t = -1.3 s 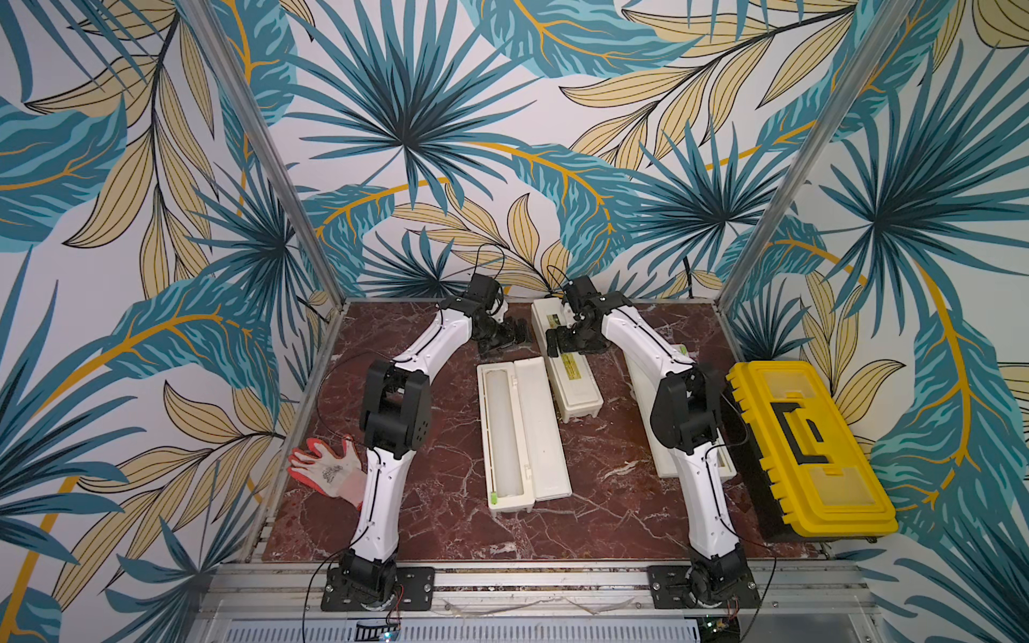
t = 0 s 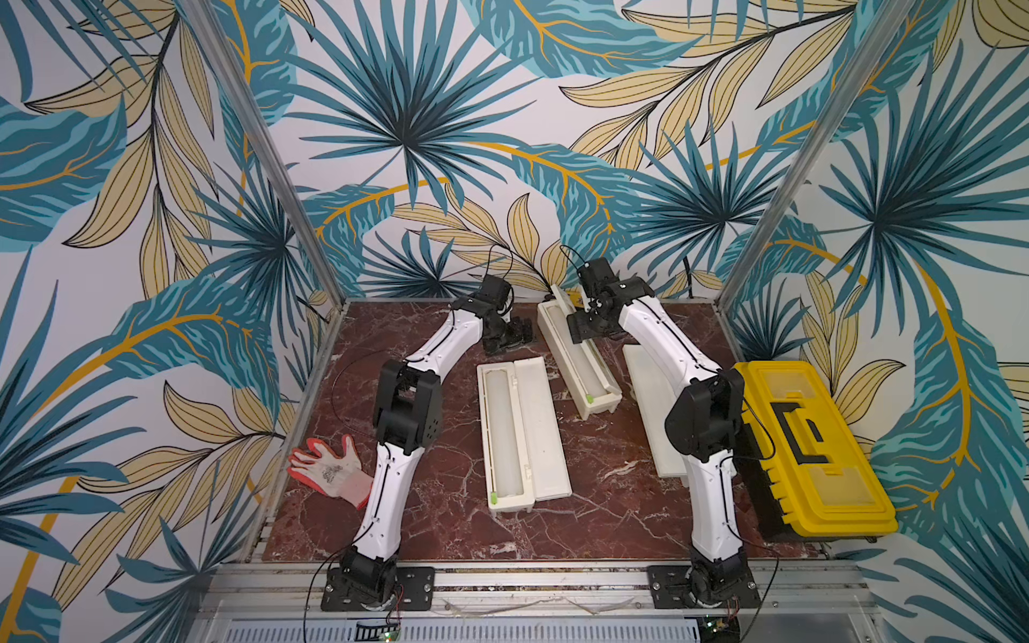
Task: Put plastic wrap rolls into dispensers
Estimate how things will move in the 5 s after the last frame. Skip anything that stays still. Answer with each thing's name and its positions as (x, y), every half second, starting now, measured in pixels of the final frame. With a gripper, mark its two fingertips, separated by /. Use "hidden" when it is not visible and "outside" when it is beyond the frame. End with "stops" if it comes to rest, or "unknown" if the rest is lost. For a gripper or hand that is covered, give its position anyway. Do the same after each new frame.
robot's left gripper: (507, 350)/(537, 340) (496, 339)/(527, 329) (483, 345)/(515, 335) (444, 355)/(481, 345) (431, 366)/(467, 355) (434, 370)/(469, 357) (437, 373)/(471, 360) (476, 360)/(510, 350) (524, 352)/(536, 347) (547, 342)/(555, 338) (565, 341)/(572, 337)
robot's right gripper: (577, 334)/(611, 327) (607, 325)/(643, 316) (617, 331)/(655, 322) (619, 331)/(658, 326) (626, 339)/(663, 332) (581, 345)/(615, 336) (579, 356)/(605, 351) (562, 355)/(587, 357) (556, 351)/(578, 360) (556, 350)/(576, 360) (562, 344)/(591, 356)

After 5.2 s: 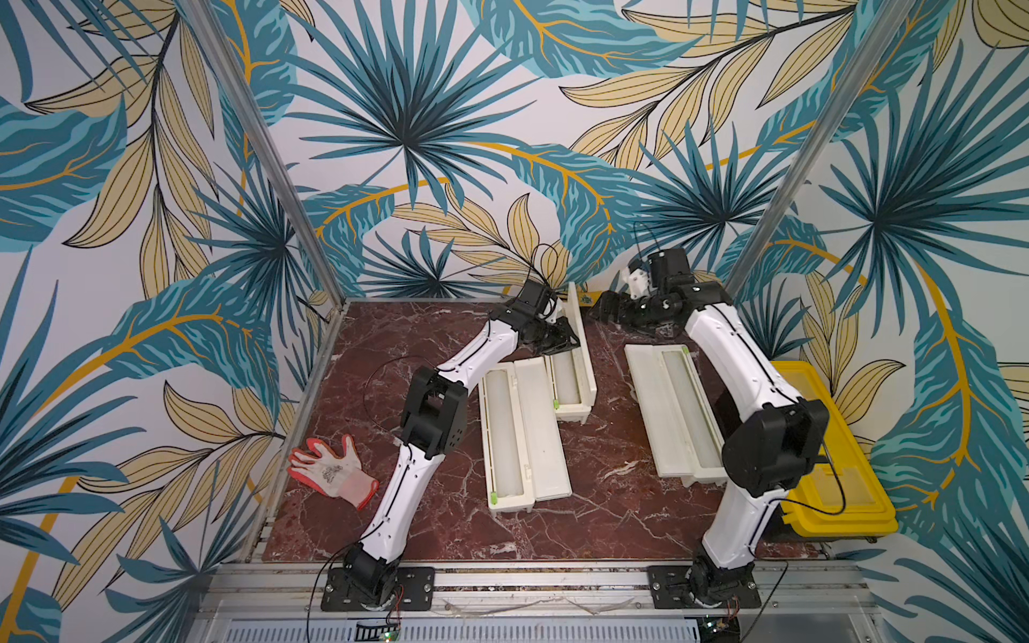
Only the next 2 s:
robot's left gripper: (574, 347)/(582, 343) (587, 354)/(598, 352) (457, 326)/(499, 330) (383, 393)/(425, 392) (380, 382)/(421, 380)
robot's right gripper: (588, 315)/(621, 326) (631, 336)/(671, 343) (664, 392)/(708, 400) (655, 391)/(697, 396) (650, 384)/(691, 387)

